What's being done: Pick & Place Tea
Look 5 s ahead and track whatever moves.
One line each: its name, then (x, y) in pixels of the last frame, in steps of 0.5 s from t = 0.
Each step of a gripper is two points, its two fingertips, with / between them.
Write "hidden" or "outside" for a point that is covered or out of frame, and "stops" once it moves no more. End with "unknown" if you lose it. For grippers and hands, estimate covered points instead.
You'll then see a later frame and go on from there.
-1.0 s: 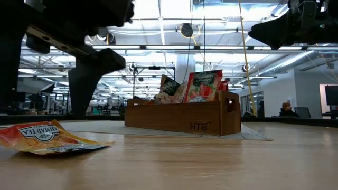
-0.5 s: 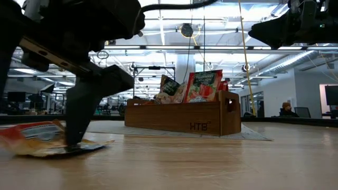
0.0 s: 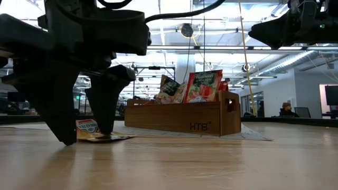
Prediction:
orange and red Ahmad Tea sachet: (96, 131) (96, 130) (97, 129) (97, 128) (97, 126) (126, 70) (137, 71) (158, 79) (158, 88) (152, 96) (149, 99)
robot's left gripper: (103, 147)/(70, 161) (108, 156)/(106, 156) (108, 100)/(97, 101) (110, 130)/(86, 136) (98, 132)/(92, 133) (126, 84)/(125, 84) (142, 75)/(142, 74) (166, 83)/(166, 82) (156, 89)/(157, 88) (153, 94)/(158, 90) (152, 85)/(162, 79)

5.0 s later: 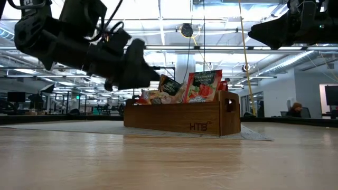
robot's left gripper: (152, 85)/(162, 79) (139, 55)/(147, 54) (102, 33)/(106, 31) (99, 54)/(98, 50) (91, 49)/(88, 40) (87, 53)/(83, 43) (85, 56)/(79, 47) (82, 55)/(71, 46) (83, 62)/(75, 53) (83, 62)/(75, 53) (83, 60)/(76, 50)
robot's right gripper: (249, 29)/(247, 34) (249, 29)/(247, 34) (249, 29)/(247, 34) (249, 29)/(247, 34) (249, 29)/(247, 34) (249, 29)/(247, 34) (249, 29)/(247, 34) (249, 29)/(247, 34) (254, 30)/(249, 37) (274, 24)/(264, 33) (278, 23)/(266, 32)

